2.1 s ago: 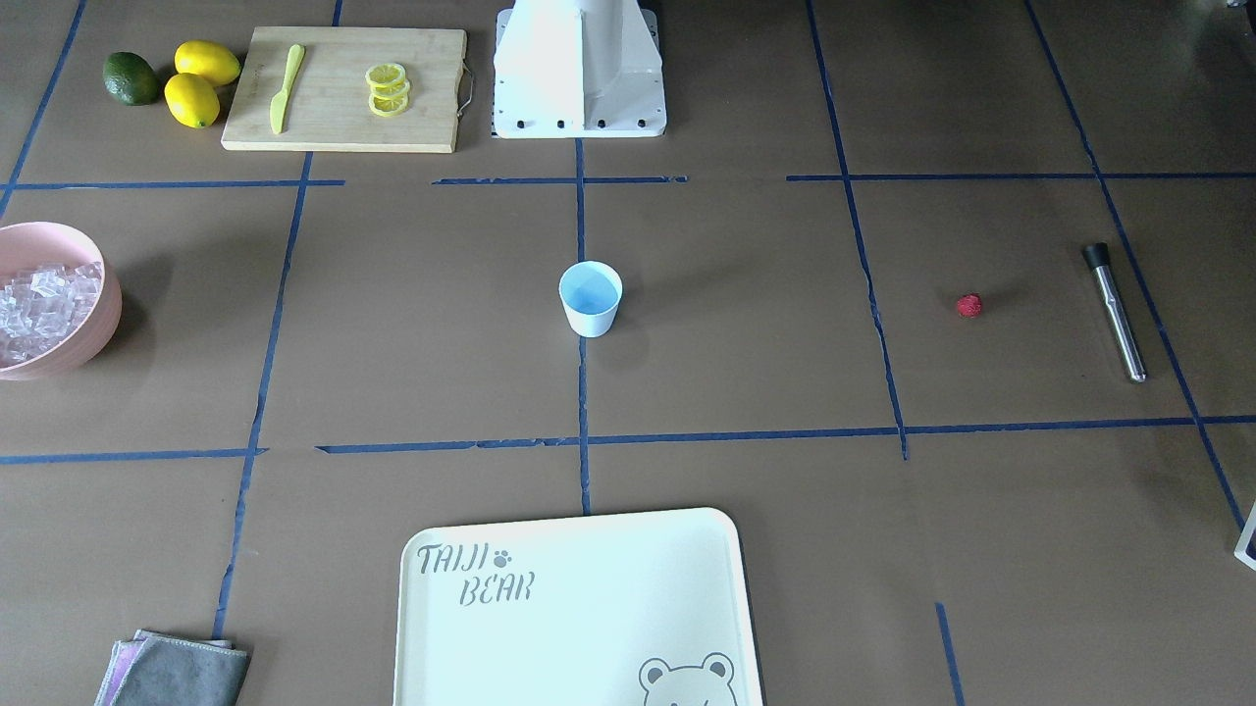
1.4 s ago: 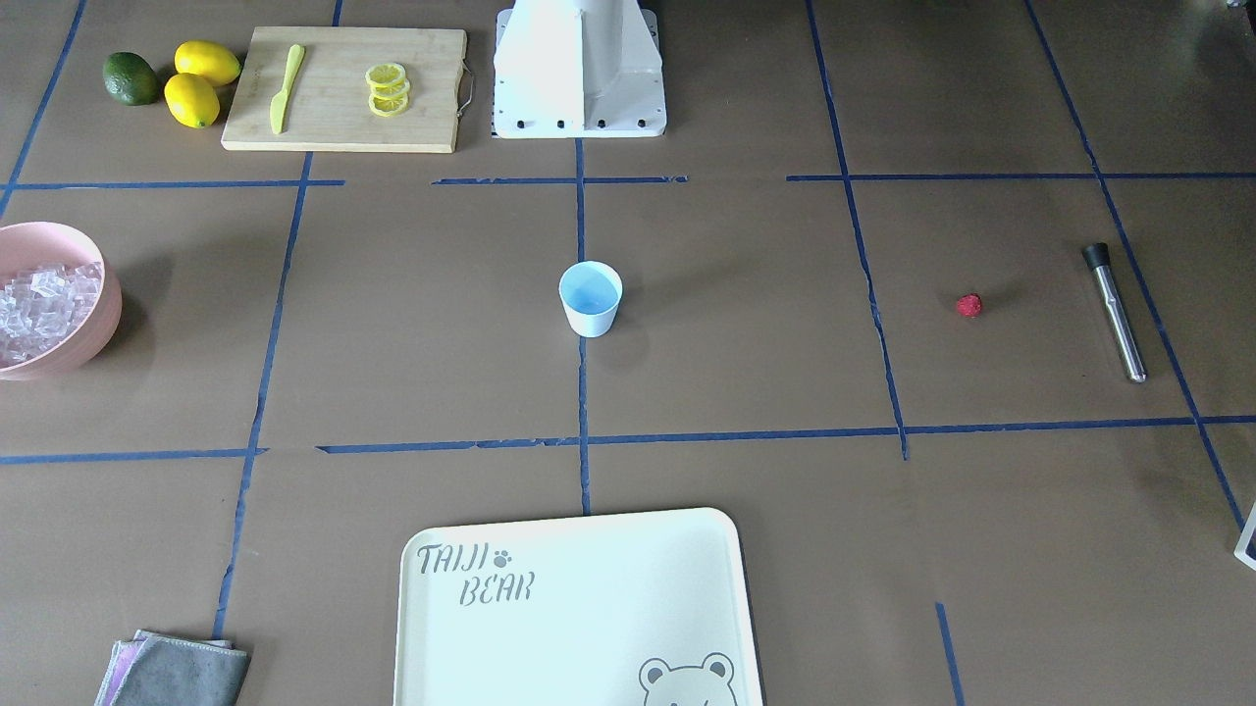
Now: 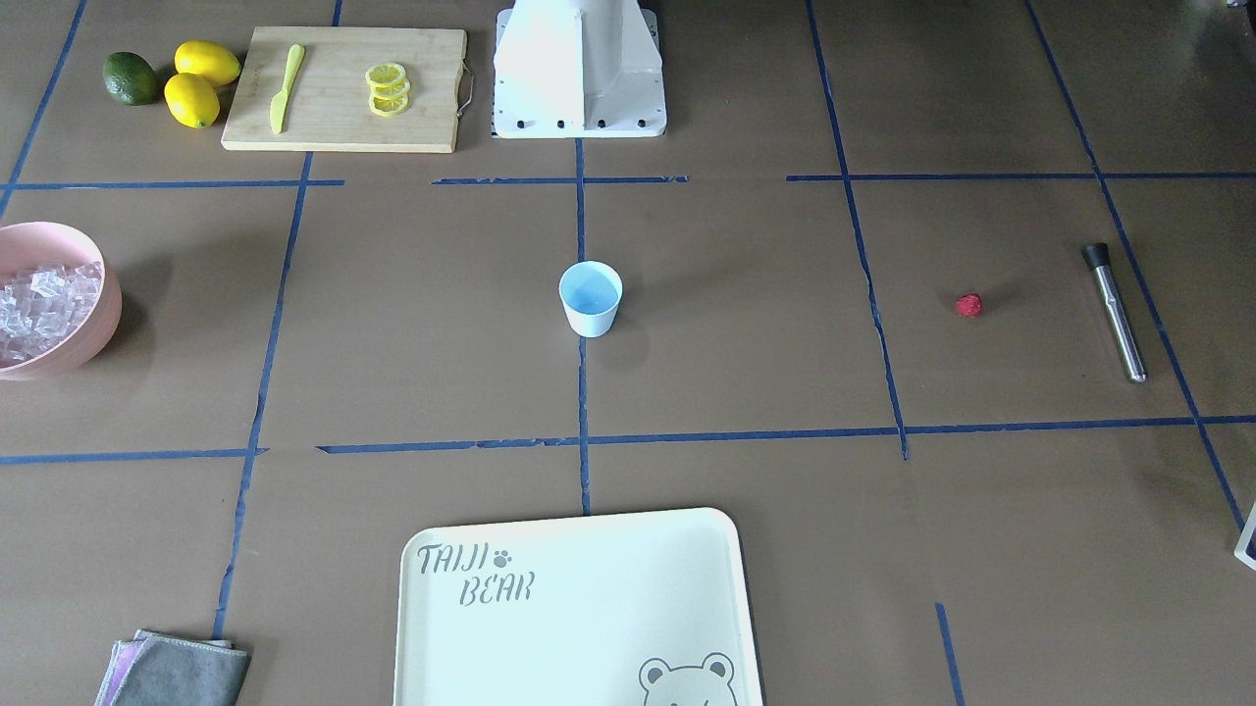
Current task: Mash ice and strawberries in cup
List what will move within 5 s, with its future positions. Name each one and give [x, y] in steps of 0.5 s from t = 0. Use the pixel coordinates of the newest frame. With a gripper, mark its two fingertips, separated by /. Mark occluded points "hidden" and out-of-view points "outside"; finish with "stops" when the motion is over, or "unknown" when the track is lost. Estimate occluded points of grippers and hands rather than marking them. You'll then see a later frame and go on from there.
robot's right gripper: outside outside outside [8, 300]/outside [8, 296]/outside [16, 295]/outside [20, 300]/outside [15, 302]/outside outside outside [182, 256]/[160, 257]

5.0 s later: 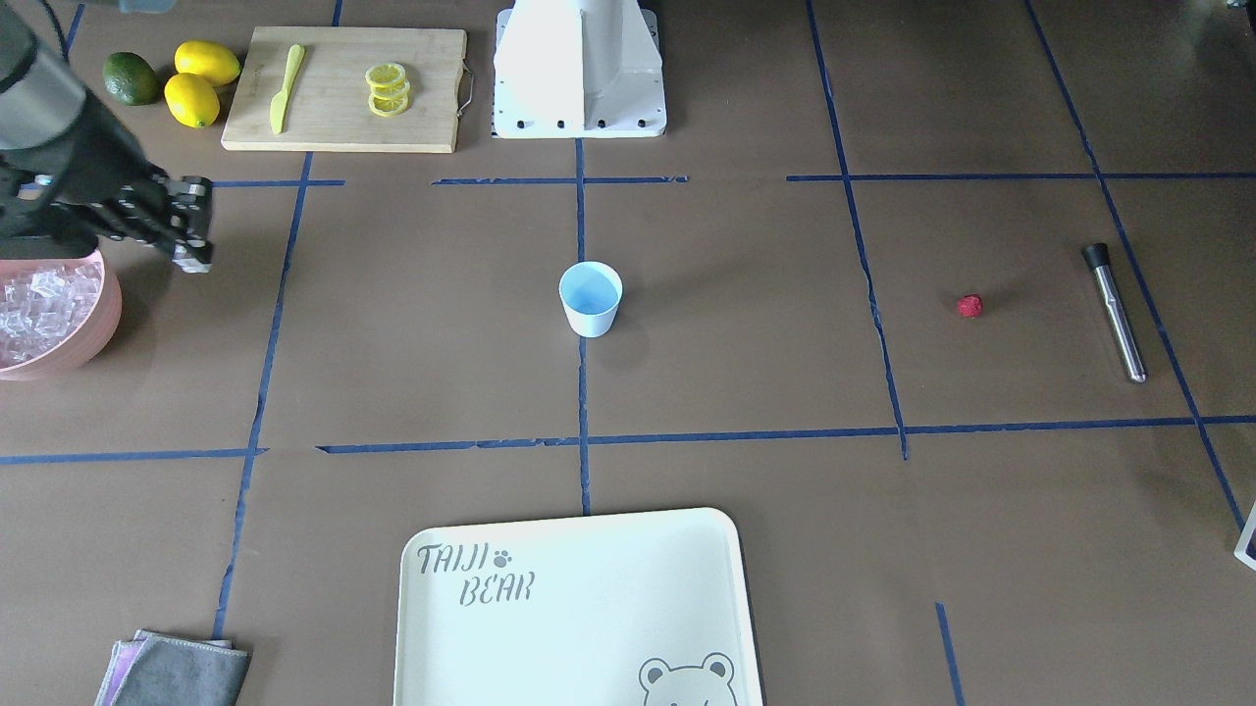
clear ice cube: [192, 261] [461, 240] [537, 248] [590, 260] [593, 266] hidden hidden hidden hidden hidden hidden
robot's right gripper: [183, 256]/[161, 257] [466, 238]/[447, 237] [577, 245]/[560, 244] [600, 264]/[583, 262] [602, 275]/[586, 273] [604, 277]/[581, 275] [617, 277]/[570, 273] [631, 276]/[558, 269] [577, 271]/[498, 264] [348, 234]/[261, 234] [142, 221]/[56, 225]

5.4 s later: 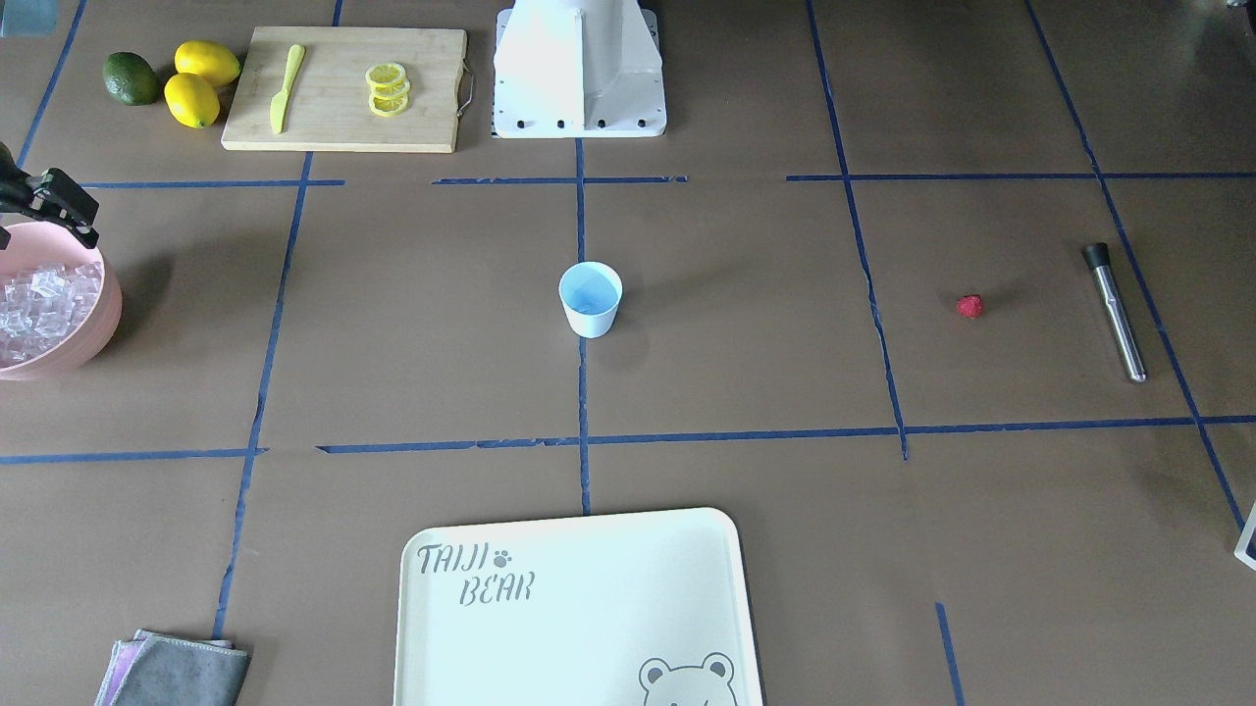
clear ice cube: [20, 288] [20, 288] [20, 288] [20, 287] [20, 285] [52, 280] [169, 266] [319, 266] [535, 293] [565, 290] [583, 286]
robot's right gripper: [91, 242]/[10, 242] [86, 265]/[10, 263] [76, 278]/[18, 276] [69, 282]/[15, 280] [58, 283]/[34, 282] [16, 268]/outside [45, 254]/[24, 253] [351, 256]/[329, 255] [550, 290]/[532, 288] [586, 285]/[569, 283] [593, 285]/[576, 283]

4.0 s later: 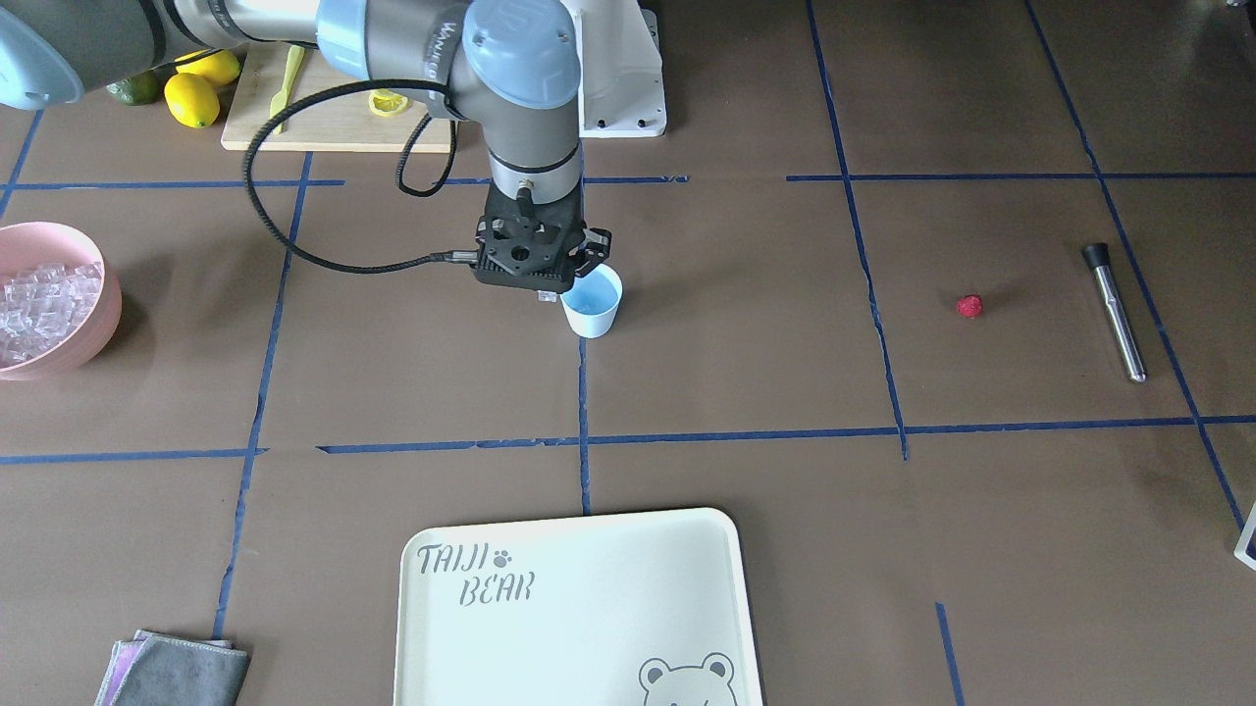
clear ice cube: [547, 294] [566, 290] [583, 287] [588, 297] stops
robot's right gripper: [556, 290]/[538, 288] [587, 285]/[570, 283] [593, 284]/[576, 283] [602, 284]/[568, 280] [608, 284]/[563, 279] [627, 279]/[554, 272] [591, 285]/[516, 277] [366, 291]/[280, 286] [124, 273]/[34, 278] [68, 279]/outside [52, 292]/outside

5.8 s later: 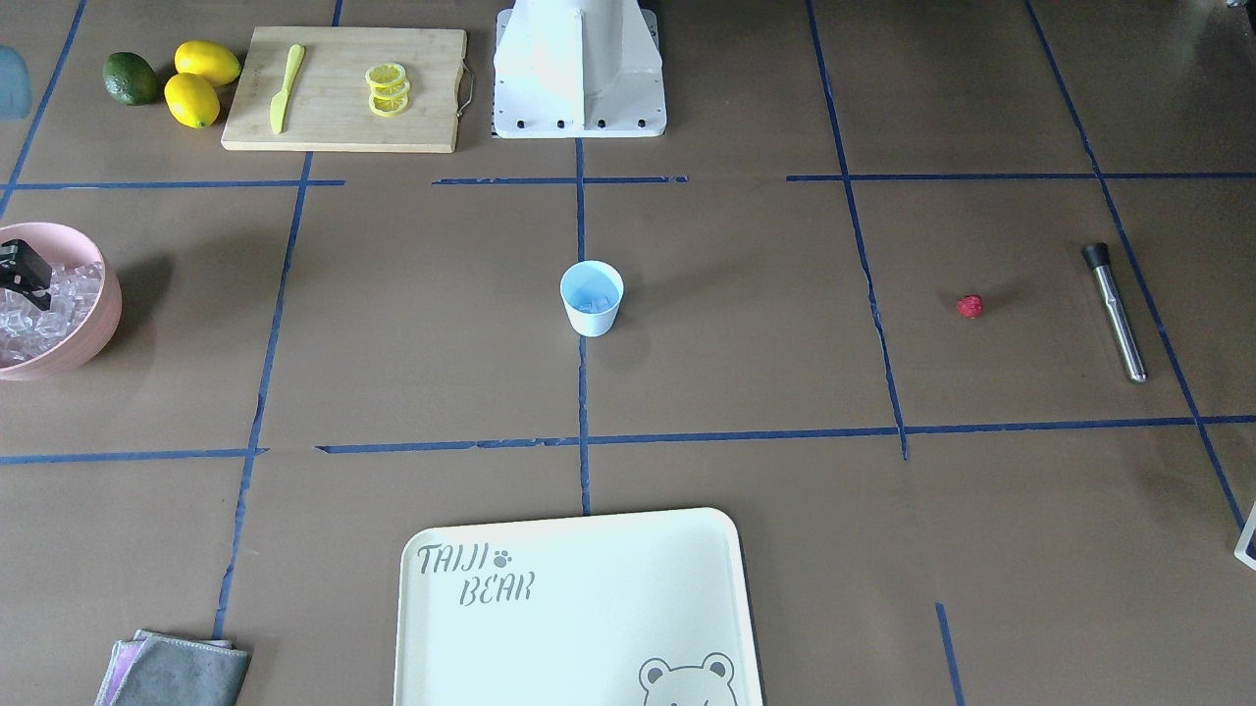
clear ice cube: [8, 324] [9, 324] [11, 324] [10, 322] [22, 311] [193, 287] [358, 267] [497, 268] [571, 269] [579, 269] [585, 284]
robot's right gripper: [45, 306]/outside [46, 314]/outside [43, 316]/outside [30, 319]/[10, 322] [12, 284]/outside [94, 270]/[71, 272] [371, 264]/[351, 265] [534, 258]/[516, 258] [585, 274]/[568, 274] [590, 274]/[572, 274] [601, 274]/[572, 274]

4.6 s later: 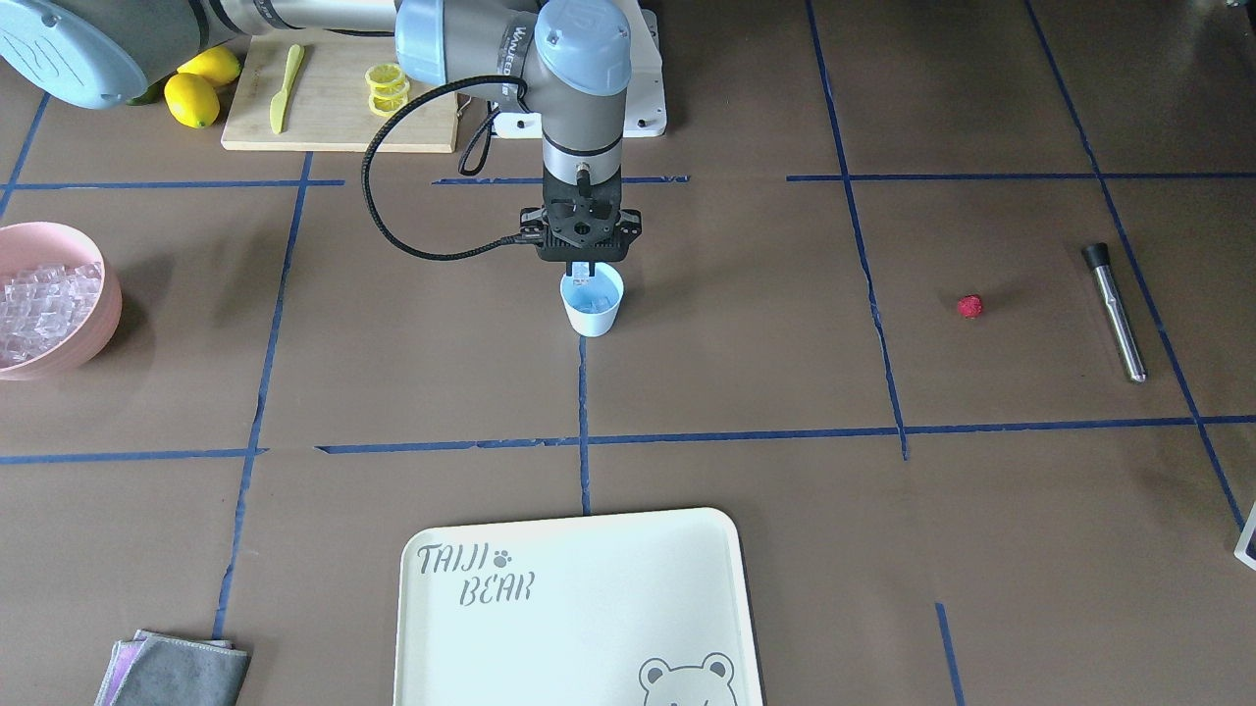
clear ice cube: [581, 269] [586, 287] [589, 300] stops
robot's left gripper: outside outside outside outside [1246, 219]/[1173, 207] [1116, 247]/[1049, 244] [1049, 290]/[987, 292] [1016, 306]/[958, 307] [1003, 304]/[947, 305] [999, 306]/[946, 308] [991, 309]/[949, 311]
robot's right gripper: [592, 274]/[572, 274] [604, 274]/[569, 274] [621, 270]/[554, 270] [635, 271]/[561, 270] [608, 278]/[528, 276] [437, 283]/[343, 287] [229, 281]/[123, 296] [182, 279]/[75, 294] stops

